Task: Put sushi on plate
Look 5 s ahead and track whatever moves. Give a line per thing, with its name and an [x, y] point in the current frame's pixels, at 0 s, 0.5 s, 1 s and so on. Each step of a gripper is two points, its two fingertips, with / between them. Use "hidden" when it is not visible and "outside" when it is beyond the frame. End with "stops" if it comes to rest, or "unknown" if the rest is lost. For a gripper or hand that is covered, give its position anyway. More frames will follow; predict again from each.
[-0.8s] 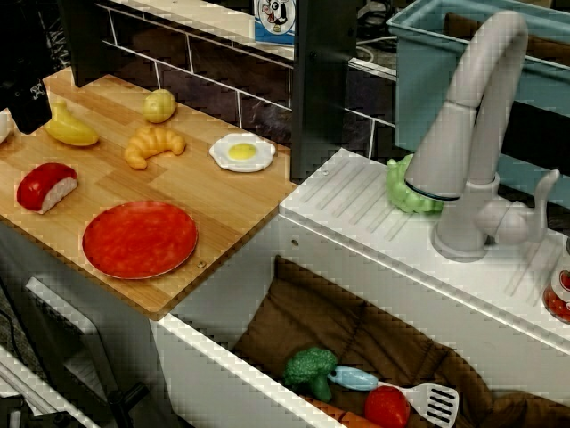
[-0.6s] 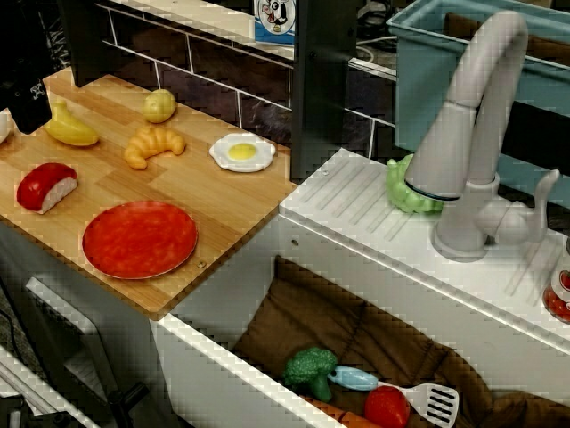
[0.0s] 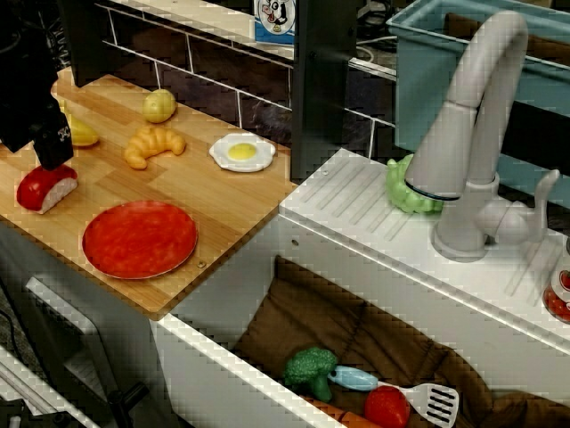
red and white sushi: [47, 187] [45, 186] [36, 182] [33, 182] [45, 135] [2, 98] hidden [47, 218] [83, 211] [114, 216] [118, 219]
black robot gripper: [14, 148]/[55, 166] [23, 164]/[62, 183] [24, 171]/[61, 190] [24, 171]/[57, 188] [39, 125]/[75, 140] [0, 108]/[29, 121] [0, 189]/[5, 199] [30, 199]/[66, 217] [72, 198]/[113, 213] [91, 197]/[137, 207] [92, 197]/[139, 207]

